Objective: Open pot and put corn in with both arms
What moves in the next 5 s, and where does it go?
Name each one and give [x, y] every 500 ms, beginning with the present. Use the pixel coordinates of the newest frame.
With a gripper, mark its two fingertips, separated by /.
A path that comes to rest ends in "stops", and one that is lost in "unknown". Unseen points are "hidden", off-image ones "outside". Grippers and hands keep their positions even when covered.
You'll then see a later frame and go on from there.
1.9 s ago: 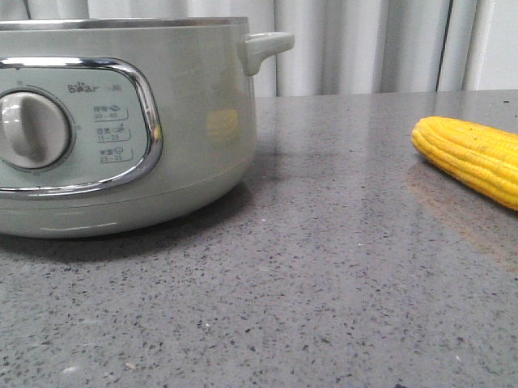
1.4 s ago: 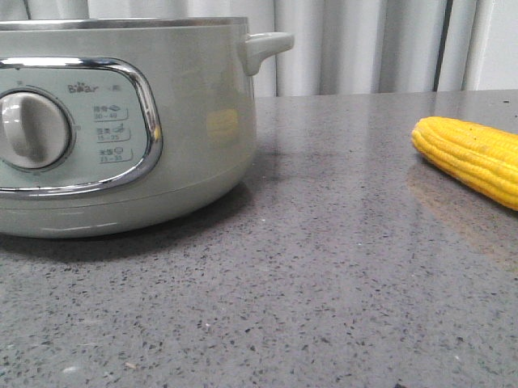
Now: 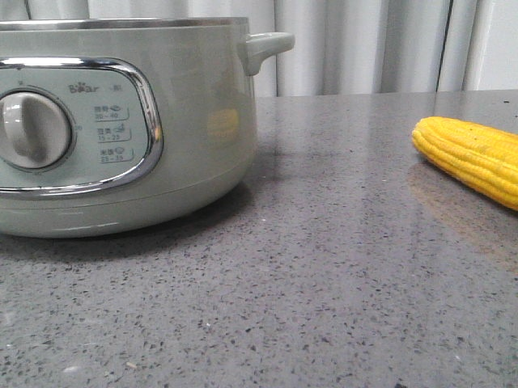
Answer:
yellow corn cob: [479, 160] [478, 158] [475, 147] [461, 34] hidden hidden hidden hidden hidden hidden hidden
right gripper: outside [450, 102]/[513, 91] [442, 159]/[491, 146] [418, 53]/[468, 44] outside outside outside outside outside outside outside

